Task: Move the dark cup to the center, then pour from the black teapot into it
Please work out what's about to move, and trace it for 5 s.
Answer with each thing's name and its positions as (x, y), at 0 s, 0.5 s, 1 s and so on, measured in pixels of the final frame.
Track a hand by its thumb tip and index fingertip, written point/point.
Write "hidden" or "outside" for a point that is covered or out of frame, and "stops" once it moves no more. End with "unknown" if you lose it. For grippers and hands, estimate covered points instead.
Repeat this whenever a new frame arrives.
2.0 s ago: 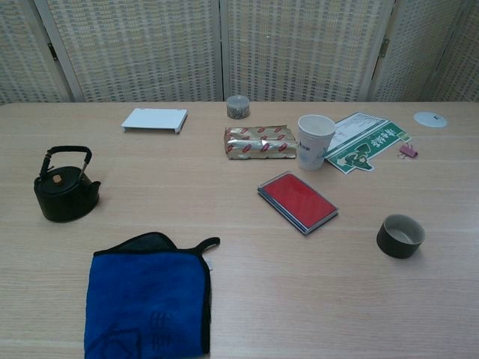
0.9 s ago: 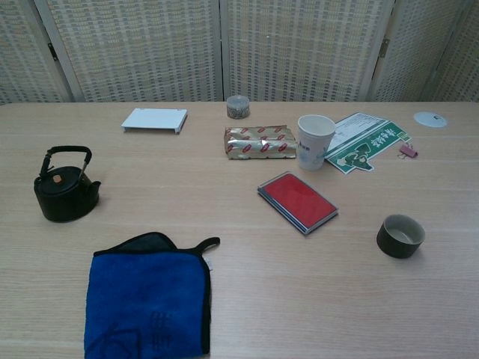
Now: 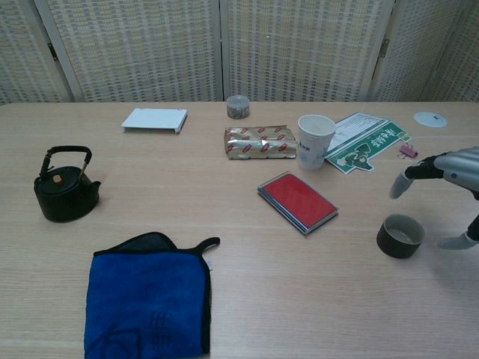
dark cup: (400, 236) (400, 236) (400, 236) (398, 231) (367, 207) (305, 185) (248, 186) (211, 195) (205, 197) stops
right robot hand: (439, 245)/(393, 196) (424, 251)/(379, 206) (418, 253)/(380, 216) (411, 248)/(382, 216) (379, 224)/(351, 192) (316, 200)/(289, 169) (259, 200)/(234, 173) (222, 207)/(199, 182) (216, 208)/(194, 185) (215, 205)/(190, 178) (246, 181)/(204, 141)

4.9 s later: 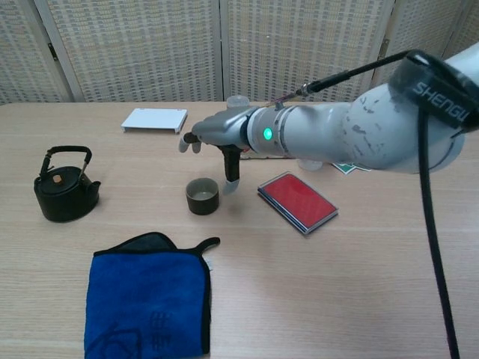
left robot hand: outside outside outside outside (60, 136)/(60, 129) (83, 137)/(71, 148) (88, 148)/(72, 160) (78, 142)/(59, 155) (57, 148)/(42, 151) (49, 178)/(60, 146) (39, 201)/(79, 144)
right robot hand: (226, 192)/(182, 150) (328, 135)/(293, 102) outside outside outside outside outside outside outside outside outside

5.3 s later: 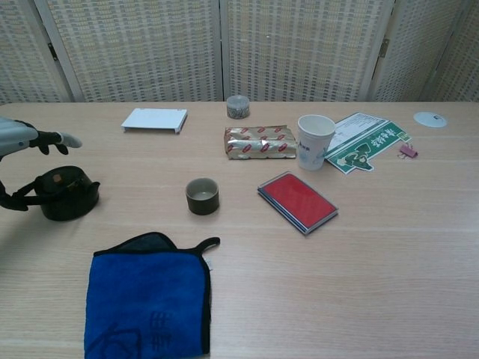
black teapot: (62, 194) (71, 184) (75, 181) (75, 181) (75, 181) (74, 182) (73, 185) (70, 189) (65, 193) (57, 196) (46, 174)
left robot hand: (26, 209)/(80, 144) (31, 194)/(81, 134) (27, 197)/(73, 139) (20, 212)/(59, 170) (21, 219)/(55, 180) (25, 223)/(54, 185) (25, 230)/(53, 193) (25, 241)/(47, 210) (34, 234)/(29, 209) (64, 192)/(20, 173) (69, 133)/(16, 130)

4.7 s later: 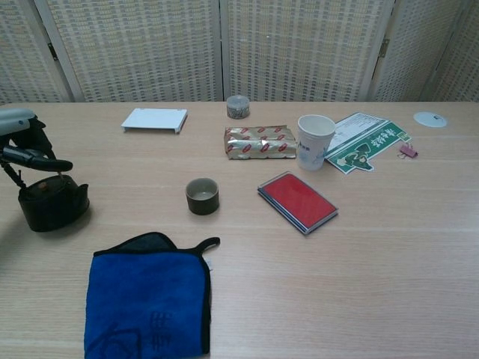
black teapot: (51, 197) (43, 159) (48, 148) (67, 146) (86, 148) (104, 150) (124, 151) (144, 153) (151, 153) (155, 151) (156, 150)
left robot hand: (71, 166)/(16, 156) (67, 111)/(15, 114) (70, 113)/(19, 103) (87, 119)/(39, 106) (106, 127)/(60, 112) (126, 132)/(82, 118) (147, 135)/(106, 121) (169, 140)/(132, 125) (178, 145)/(142, 130) (184, 148)/(150, 133) (187, 150)/(154, 136)

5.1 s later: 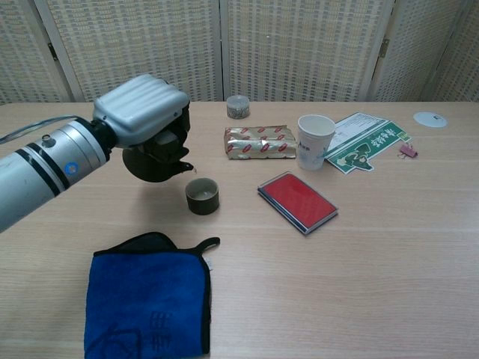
black teapot: (156, 150) (156, 149) (156, 148) (153, 146) (153, 147) (157, 154) (162, 151) (117, 145) (98, 161) (94, 180) (93, 187)
left robot hand: (188, 150)/(155, 136) (187, 150)/(155, 136) (188, 151)/(156, 137) (186, 150)/(154, 136) (186, 150)/(154, 136) (190, 150)/(156, 137) (186, 132)/(146, 121) (135, 101)/(91, 104) (120, 120)/(76, 123) (119, 145)/(74, 143) (118, 154)/(78, 157)

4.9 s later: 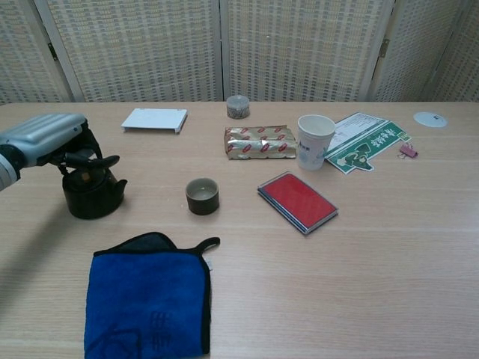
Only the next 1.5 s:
left robot hand: (118, 158)/(75, 155) (115, 140)/(88, 165) (105, 117)/(103, 130) (42, 144)/(43, 119)

